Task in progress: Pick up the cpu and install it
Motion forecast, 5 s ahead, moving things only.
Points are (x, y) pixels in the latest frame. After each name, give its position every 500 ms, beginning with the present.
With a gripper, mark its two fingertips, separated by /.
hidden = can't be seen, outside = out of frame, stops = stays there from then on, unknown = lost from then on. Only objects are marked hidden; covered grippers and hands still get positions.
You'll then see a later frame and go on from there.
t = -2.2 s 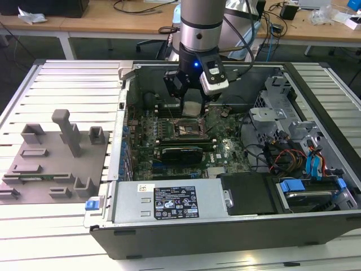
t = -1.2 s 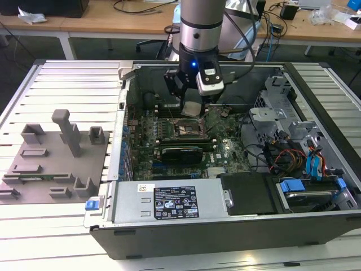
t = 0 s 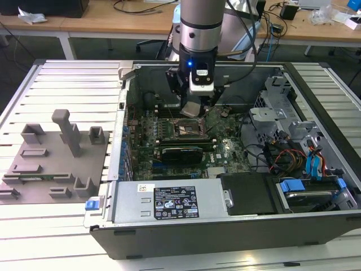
gripper: (201, 114)/(185, 108) (200, 115)/(185, 108) (200, 116)/(186, 108) (199, 117)/(187, 108) (199, 118)/(187, 108) (198, 118)/(188, 108) (197, 119)/(189, 108) stops

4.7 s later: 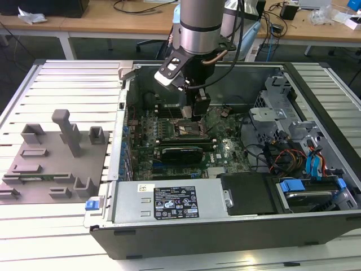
square silver CPU chip: (191, 112) (191, 112) (191, 112) (191, 112) (190, 115) (190, 115) (190, 117) (190, 119) (190, 120) (189, 122) (189, 124)
gripper: (195, 120)/(191, 108) (195, 121)/(191, 109) (195, 121)/(191, 109) (195, 121)/(191, 109) (194, 123)/(191, 111) (194, 124)/(190, 112) (194, 126)/(190, 113) (193, 128)/(190, 116) (192, 130)/(190, 117) stops

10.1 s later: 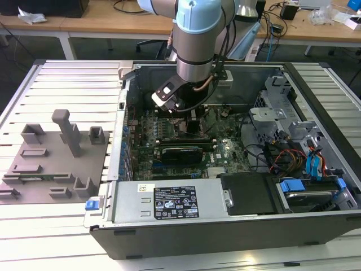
gripper: (190, 135)/(189, 122) (191, 133)/(189, 119) (191, 132)/(189, 119) (190, 131)/(189, 121) (190, 128)/(189, 125) (190, 126)/(190, 126) (190, 127)/(190, 126) (189, 127)/(189, 127) (189, 128)/(189, 128) (189, 128)/(189, 128) (190, 125)/(190, 125)

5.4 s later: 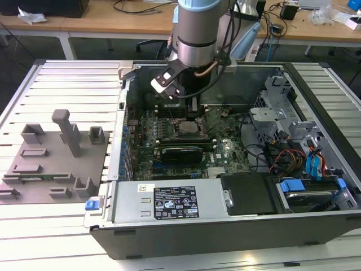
gripper: (190, 120)/(190, 120) (191, 116)/(191, 116) (191, 116)/(191, 115) (191, 115)/(191, 115) (191, 115)/(191, 115) (191, 114)/(191, 114) (191, 112)/(191, 112) (192, 109)/(192, 109) (192, 109)/(192, 109) (195, 109)/(195, 109) (198, 109)/(197, 109)

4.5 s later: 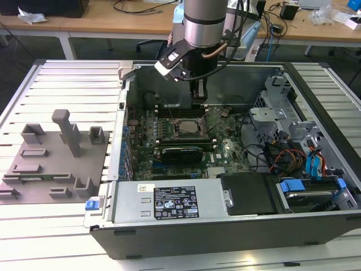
gripper: (195, 109)/(195, 109) (198, 109)/(197, 109) (204, 109)/(204, 109) (209, 109)/(209, 109) (211, 109)/(211, 109) (212, 109)/(212, 109) (216, 109)/(216, 109) (223, 109)/(223, 109) (229, 109)/(229, 109) (230, 109)/(230, 109) (232, 109)/(232, 109)

